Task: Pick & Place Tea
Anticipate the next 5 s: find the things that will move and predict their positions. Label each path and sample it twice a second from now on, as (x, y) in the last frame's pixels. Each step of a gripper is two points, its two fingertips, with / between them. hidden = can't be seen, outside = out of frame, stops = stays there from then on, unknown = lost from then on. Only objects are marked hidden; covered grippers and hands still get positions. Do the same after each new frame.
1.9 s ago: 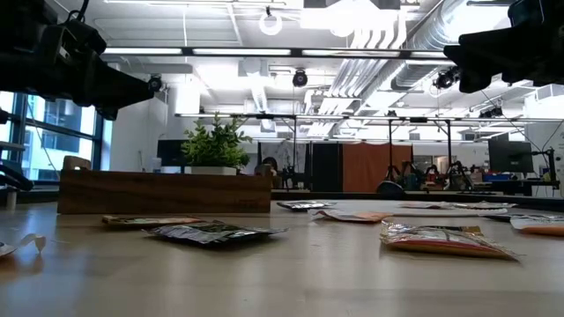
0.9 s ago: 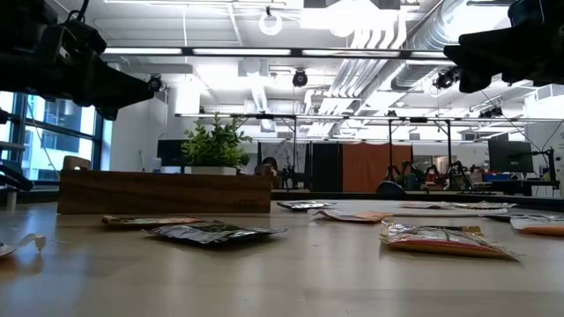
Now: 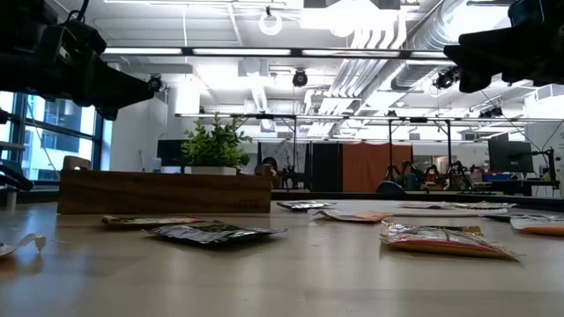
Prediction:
dark tea packet: hidden hidden hidden hidden hidden hidden (28, 158) (112, 144) hidden hidden hidden
robot's left gripper: (152, 93)/(147, 87) (152, 93)/(148, 85) (115, 58)/(108, 44) (14, 84)/outside outside outside outside (131, 126)/(131, 126) (125, 146)/(126, 149) (157, 109)/(161, 114) (180, 96)/(185, 100)
robot's right gripper: (459, 40)/(445, 49) (454, 25)/(443, 35) (444, 26)/(438, 35) (442, 34)/(436, 43) (442, 35)/(435, 44) (442, 34)/(435, 44) (441, 32)/(435, 42) (443, 26)/(437, 37) (443, 25)/(437, 36) (438, 26)/(432, 38) (361, 86)/(362, 94)

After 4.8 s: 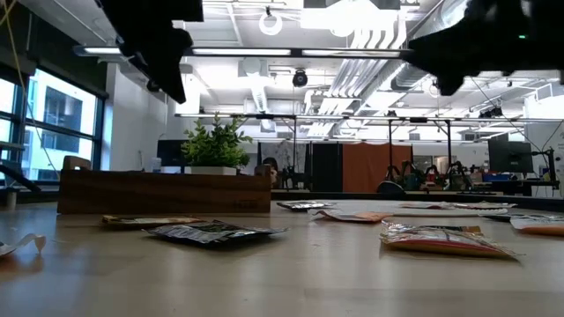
dark tea packet: (305, 205) (305, 205) (301, 205) (308, 195) (279, 97) (156, 108) (107, 162) (109, 169) (107, 182) stops
robot's left gripper: (179, 96)/(185, 99) (178, 98)/(184, 101) (178, 98)/(183, 101) (177, 98)/(182, 101) (171, 69)/(176, 74) (170, 24)/(175, 27) (166, 23)/(171, 26) (167, 23)/(172, 26) (166, 24)/(171, 27) (159, 23)/(162, 24) (160, 56)/(164, 54)
robot's right gripper: (401, 49)/(398, 60) (320, 153)/(328, 157) (304, 211)/(314, 212) (313, 207)/(314, 207) (276, 78)/(276, 78) (156, 84)/(156, 84) (115, 135)/(115, 135) (103, 139)/(107, 130) (169, 96)/(171, 81) (358, 59)/(358, 56) (470, 164)/(464, 164)

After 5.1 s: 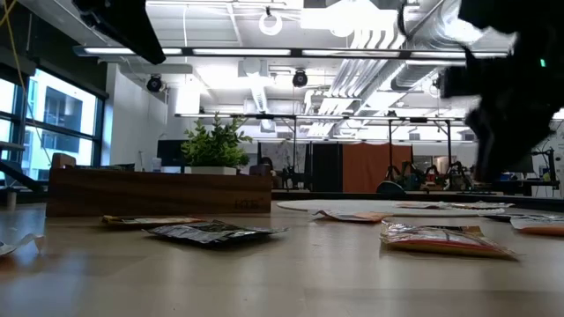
dark tea packet: (520, 217) (520, 217) (493, 196) (354, 118) (227, 135) (100, 152) (111, 170) (117, 178) stops
robot's left gripper: (160, 59)/(164, 57) (160, 59)/(164, 57) (160, 59)/(164, 57) (163, 56)/(168, 54) (166, 43)/(171, 43) (164, 44)/(169, 45) (164, 44)/(169, 45) (162, 47)/(167, 47) (159, 52)/(163, 51) (178, 44)/(166, 35) (232, 144)/(211, 138)
robot's right gripper: (487, 186)/(481, 184) (524, 208)/(523, 205) (520, 225)/(519, 221) (325, 70)/(326, 69) (169, 94)/(169, 93) (113, 140)/(113, 139) (115, 152)/(118, 141) (144, 104)/(149, 91) (325, 35)/(325, 33) (416, 90)/(406, 96) (388, 111)/(382, 114)

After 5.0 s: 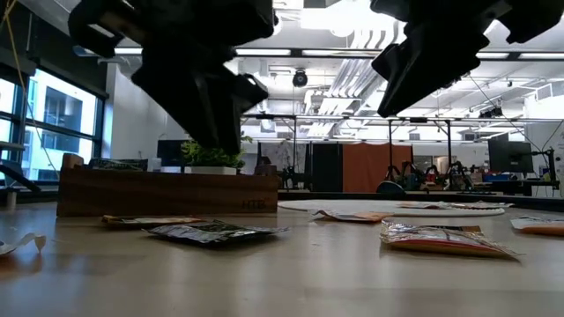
dark tea packet: (214, 233) (216, 233) (228, 233) (243, 226) (264, 224) (295, 220) stops
robot's left gripper: (232, 144)/(211, 138) (279, 158)/(233, 149) (288, 218)/(245, 221) (277, 219)/(276, 218) (288, 215)/(288, 215) (281, 171)/(281, 171) (275, 174)/(275, 174) (289, 176)/(281, 178) (288, 211)/(283, 217) (280, 208)/(280, 208) (280, 208)/(280, 208)
robot's right gripper: (388, 111)/(382, 114) (386, 109)/(379, 111) (384, 107)/(378, 110) (383, 106)/(377, 109) (383, 106)/(377, 109) (377, 100)/(372, 104) (376, 98)/(370, 102) (375, 97)/(369, 101) (375, 97)/(369, 101) (368, 98)/(363, 101) (343, 189)/(335, 183)

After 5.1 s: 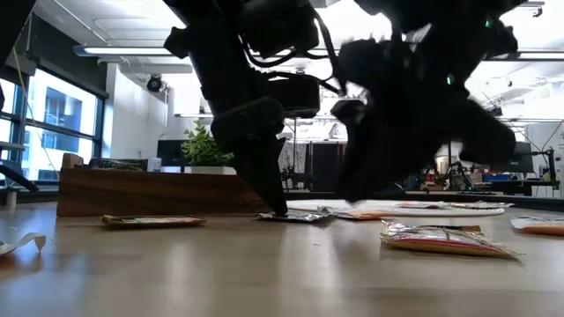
dark tea packet: (293, 217) (297, 217) (298, 217) (290, 217) (292, 217) (304, 217) (309, 209) (311, 189) (294, 161) (236, 110) (162, 69)
orange and white tea packet: (355, 214) (355, 214) (355, 214) (356, 214) (357, 214) (358, 214) (367, 214) (380, 214) stops
robot's left gripper: (280, 208)/(280, 208) (286, 206)/(286, 206) (285, 207)/(285, 207) (273, 183)/(273, 183) (272, 200)/(272, 200) (290, 211)/(290, 211) (287, 209)/(287, 209) (264, 181)/(264, 181) (233, 180)/(231, 182) (182, 78)/(182, 78) (164, 28)/(167, 24)
robot's right gripper: (346, 202)/(335, 193) (331, 225)/(316, 210) (341, 232)/(334, 226) (333, 220)/(333, 220) (342, 222)/(330, 212) (336, 227)/(321, 215) (328, 218)/(327, 217) (331, 200)/(331, 199) (324, 180)/(324, 179) (245, 93)/(245, 93) (126, 120)/(126, 120)

